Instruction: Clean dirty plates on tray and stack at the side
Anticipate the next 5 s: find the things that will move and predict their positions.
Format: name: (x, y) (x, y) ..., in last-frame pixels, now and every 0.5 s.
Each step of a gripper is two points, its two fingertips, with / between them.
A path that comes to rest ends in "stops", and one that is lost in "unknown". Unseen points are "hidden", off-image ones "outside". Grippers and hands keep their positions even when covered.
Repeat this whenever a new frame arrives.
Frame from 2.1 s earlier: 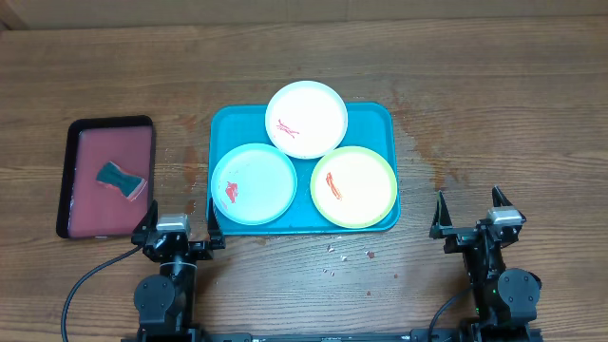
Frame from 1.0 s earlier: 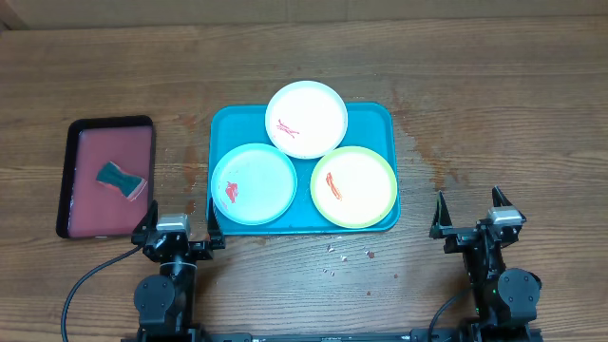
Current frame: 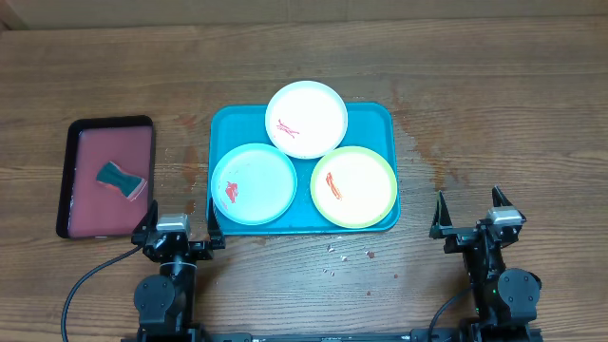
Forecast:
robot's left gripper: (157, 203)/(209, 200) (157, 203)/(209, 200) (157, 203)/(209, 200) (157, 203)/(209, 200) (157, 203)/(209, 200) (172, 189)/(222, 194) (154, 181)/(213, 195) (145, 138)/(205, 141) (131, 132)/(185, 119) (102, 156)/(149, 129) (95, 178)/(133, 143)

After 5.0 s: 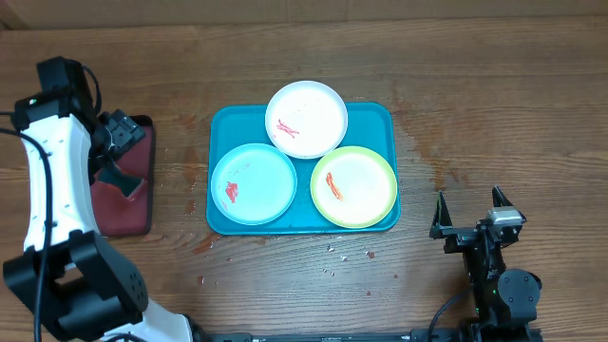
robot's left gripper: (95, 178)/(133, 143) (104, 183)/(140, 151) (104, 183)/(140, 151) (107, 159)/(140, 125) (83, 175)/(118, 140) (95, 200)/(121, 165) (103, 193)/(125, 164) (111, 188)/(120, 177) (131, 200)/(136, 193) (104, 216)/(135, 184) (130, 200)/(134, 196)

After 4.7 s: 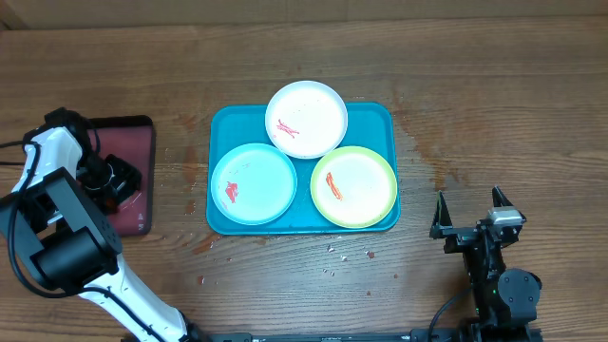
green and pink sponge: (120, 190) (119, 188) (117, 188) (104, 177) (90, 160) (102, 168) (108, 172) (108, 173) (110, 172) (103, 169) (106, 174)
robot's left gripper: (119, 212)/(139, 190) (107, 208)/(136, 177) (112, 188)/(115, 186) (107, 190)/(107, 190) (76, 164)/(94, 147) (89, 187)/(123, 155) (89, 171)/(114, 148) (100, 184)/(125, 160) (107, 176)/(114, 170) (112, 181)/(112, 181) (89, 157)/(90, 157)

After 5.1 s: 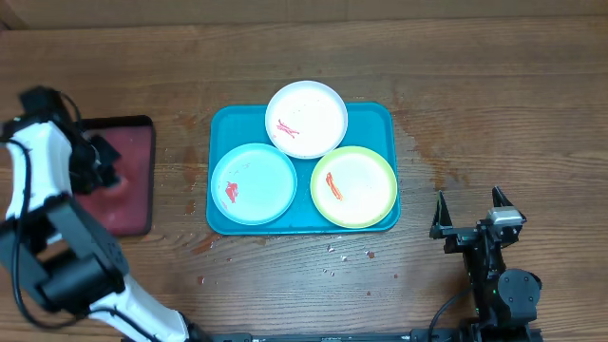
green and pink sponge: (107, 176) (119, 162) (130, 149) (148, 141) (189, 156) (229, 172) (255, 181) stops
robot's left gripper: (109, 178)/(109, 178) (68, 151)/(68, 150) (84, 165)/(84, 165) (179, 142)/(180, 142) (253, 169)/(253, 169) (251, 179)/(261, 177) (229, 146)/(246, 142) (213, 140)/(248, 130) (209, 144)/(252, 132) (215, 145)/(245, 136) (215, 147)/(245, 138)
robot's right gripper: (439, 192)/(491, 188) (439, 192)/(491, 188) (439, 192)/(491, 188) (439, 192)/(491, 188) (439, 192)/(491, 188) (439, 192)/(491, 188) (422, 207)/(474, 178) (419, 165)/(463, 130) (341, 139)/(363, 141) (297, 143)/(312, 142) (292, 165)/(306, 165)

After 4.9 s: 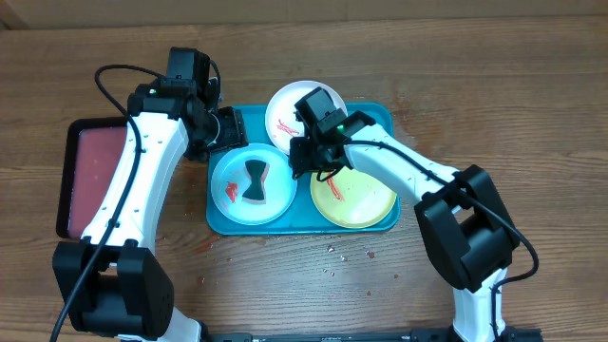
green and pink sponge: (256, 181) (256, 181) (256, 181) (256, 181) (254, 183) (248, 185) (239, 186) (230, 187) (224, 186) (222, 182) (219, 179)
robot's left gripper: (215, 147)/(245, 138) (216, 147)/(244, 140) (225, 163)/(250, 157) (239, 165)/(260, 161) (251, 181)/(264, 179) (231, 178)/(231, 177) (250, 167)/(251, 167) (242, 191)/(242, 191) (209, 176)/(209, 175) (252, 166)/(253, 166) (212, 176)/(212, 176)
robot's right gripper: (292, 163)/(307, 163) (291, 169)/(300, 169) (294, 177)/(303, 177) (295, 178)/(300, 178) stops

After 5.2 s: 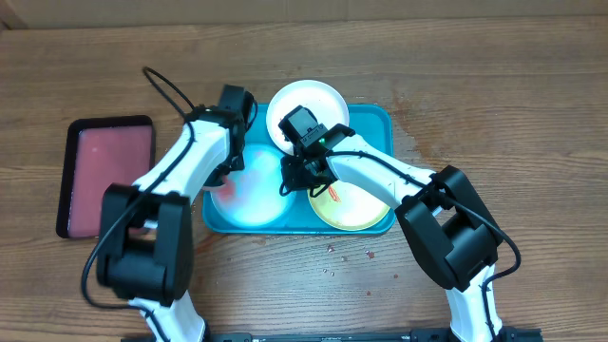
green and pink sponge: (219, 178) (181, 174) (143, 170) (133, 170) stops
light blue plate: (253, 185) (262, 167) (271, 148) (268, 136) (276, 129) (282, 124) (301, 109) (385, 86) (458, 102) (455, 117) (454, 123)
robot's left gripper: (207, 167)/(207, 167) (160, 146)/(160, 145) (131, 157)/(131, 157) (123, 160)/(124, 159) stops
robot's right gripper: (295, 182)/(296, 182) (296, 159)/(296, 159) (306, 123)/(307, 123) (285, 108)/(285, 108) (290, 118)/(290, 118) (324, 100)/(325, 99) (294, 101)/(294, 101) (394, 82)/(394, 82) (497, 129)/(497, 129) (449, 123)/(469, 136) (343, 107)/(369, 106)

